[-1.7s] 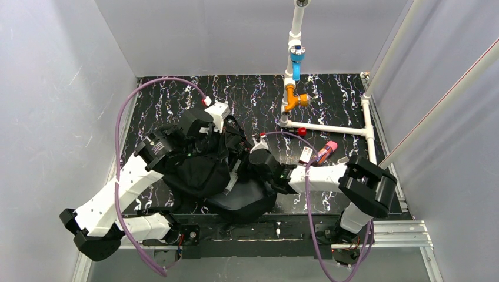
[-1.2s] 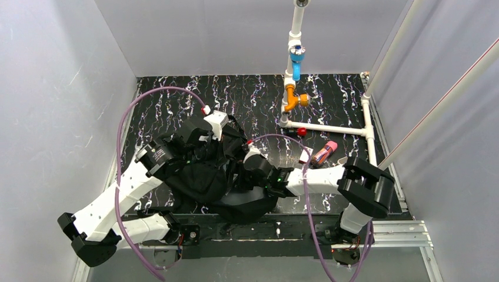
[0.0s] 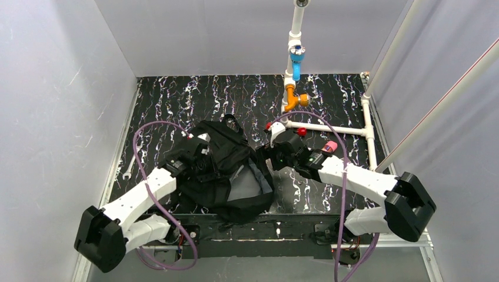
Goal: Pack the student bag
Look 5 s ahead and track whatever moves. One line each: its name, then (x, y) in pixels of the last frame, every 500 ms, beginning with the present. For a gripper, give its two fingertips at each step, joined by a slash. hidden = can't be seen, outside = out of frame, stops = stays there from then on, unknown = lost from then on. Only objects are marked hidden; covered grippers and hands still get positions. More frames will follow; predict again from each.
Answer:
black backpack: (221, 171) (216, 168) (212, 164) (210, 161) (209, 159) (209, 159) (209, 159) (209, 159) (208, 159) stops
left gripper: (218, 171)/(213, 176) (212, 177)/(207, 182) (206, 182)/(202, 188) (192, 165)/(189, 171) (195, 149)/(199, 165) (226, 151)/(226, 170) (228, 161)/(222, 171) (221, 167)/(213, 172) (237, 167)/(230, 172) (267, 164)/(263, 171) (257, 166)/(253, 173)
right gripper: (257, 151)/(263, 167) (257, 160)/(260, 175) (256, 169)/(257, 183) (245, 177)/(247, 192) (254, 162)/(256, 178) (256, 157)/(257, 170) (254, 158)/(256, 169) (251, 156)/(252, 167) (257, 154)/(259, 163) (269, 153)/(273, 161) (260, 155)/(262, 167)

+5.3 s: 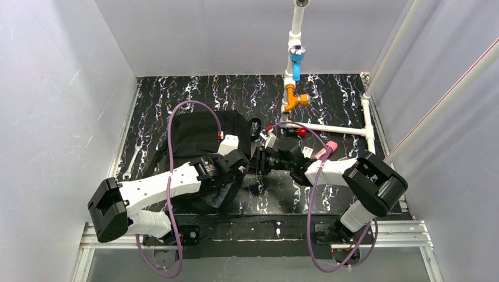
left gripper: (248, 167)/(244, 174) (248, 167)/(244, 174) (248, 168)/(244, 174) (248, 168)/(244, 175) (246, 170)/(242, 176) (243, 172)/(238, 178) (244, 151)/(238, 156) (237, 133)/(231, 137) (227, 120)/(223, 127) (218, 138)/(216, 153) (210, 169)/(211, 188)
right gripper: (253, 157)/(253, 171) (248, 159)/(249, 174) (247, 162)/(248, 175) (245, 166)/(247, 175) (244, 170)/(246, 177) (245, 170)/(247, 176) (248, 169)/(251, 176) (245, 180)/(248, 186) (243, 185)/(246, 191) (247, 182)/(250, 188) (246, 182)/(249, 187)

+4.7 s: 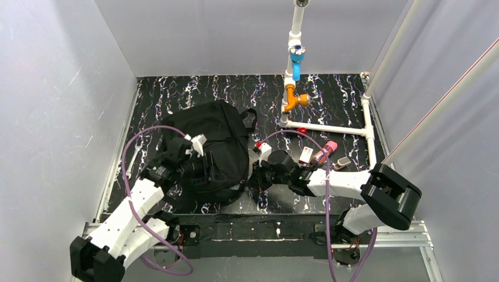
black backpack: (207, 151) (207, 151) (207, 151) (210, 150) (211, 152) (211, 151) (211, 151) (211, 151) (211, 151) (211, 151) (219, 150)
left gripper: (213, 158)/(212, 180) (208, 178)/(211, 194) (206, 170)/(208, 184) (217, 163)/(212, 169) (224, 167)/(220, 174) (236, 166)/(235, 178) (248, 164)/(247, 184) (255, 166)/(251, 182) (254, 168)/(250, 178) (239, 169)/(233, 176) (214, 183)/(210, 188)
right gripper: (249, 181)/(252, 186) (243, 183)/(247, 188) (248, 176)/(251, 182) (249, 168)/(252, 175) (250, 165)/(253, 174) (252, 160)/(253, 177) (259, 160)/(270, 172) (259, 158)/(267, 170) (257, 160)/(263, 169) (256, 162)/(261, 167) (263, 156)/(268, 160)

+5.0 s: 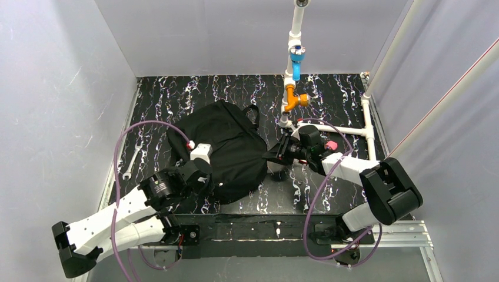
black backpack: (219, 150) (220, 149) (223, 150) (230, 150) stops
left gripper: (214, 183)/(210, 189) (236, 183)/(231, 189) (225, 183)/(221, 188) (205, 166)/(202, 171) (197, 160)/(196, 170) (202, 150)/(200, 163) (209, 145)/(207, 158) (204, 159)/(206, 175) (204, 150)/(207, 168) (196, 139)/(202, 156) (193, 146)/(199, 158)
right gripper: (264, 156)/(268, 160) (256, 167)/(264, 179) (263, 173)/(267, 178) (269, 167)/(273, 172) (254, 177)/(256, 188) (249, 168)/(252, 184) (245, 149)/(249, 167) (224, 128)/(231, 138) (228, 124)/(235, 133) (231, 127)/(238, 133) (216, 135)/(222, 144)

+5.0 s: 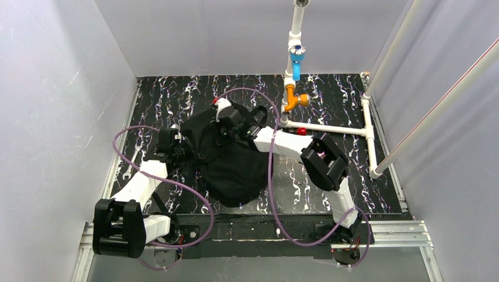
white pipe frame with blue and orange taps: (312, 109) (312, 109) (312, 109) (312, 109) (312, 109) (312, 109) (312, 109) (326, 103) stops
left gripper: (193, 146)/(199, 158) (193, 144)/(201, 159) (194, 152)/(203, 165) (196, 161)/(204, 172) (197, 167)/(203, 176) (195, 166)/(201, 176) (197, 159)/(208, 169) (202, 155)/(218, 166) (200, 153)/(217, 165) stops
right gripper: (216, 136)/(221, 144) (211, 134)/(217, 143) (220, 130)/(226, 137) (229, 125)/(235, 131) (207, 134)/(210, 146) (198, 138)/(197, 151) (244, 128)/(246, 145) (292, 131)/(297, 146) (299, 126)/(303, 142) (303, 109)/(304, 126) (301, 113)/(303, 130)

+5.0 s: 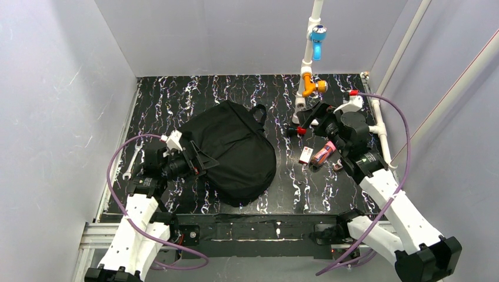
black backpack: (228, 152) (228, 152) (229, 152) (229, 152) (231, 153) (234, 156) (235, 164) (234, 167) (232, 164) stops
left gripper: (200, 151)/(218, 164) (200, 150)/(218, 164) (199, 130)/(214, 143) (222, 116)/(231, 131) (224, 132)/(235, 145) (225, 140)/(236, 153) (225, 144)/(233, 158) (238, 135)/(236, 146) (247, 136)/(240, 144) (241, 134)/(236, 140) (237, 133)/(232, 139)
right gripper: (301, 113)/(303, 130) (304, 105)/(308, 118) (292, 130)/(297, 146) (260, 144)/(262, 167) (252, 124)/(251, 146) (236, 123)/(236, 143) (248, 148)/(250, 156) (252, 150)/(255, 157) (247, 140)/(251, 148) (257, 136)/(262, 145) (297, 140)/(305, 153)

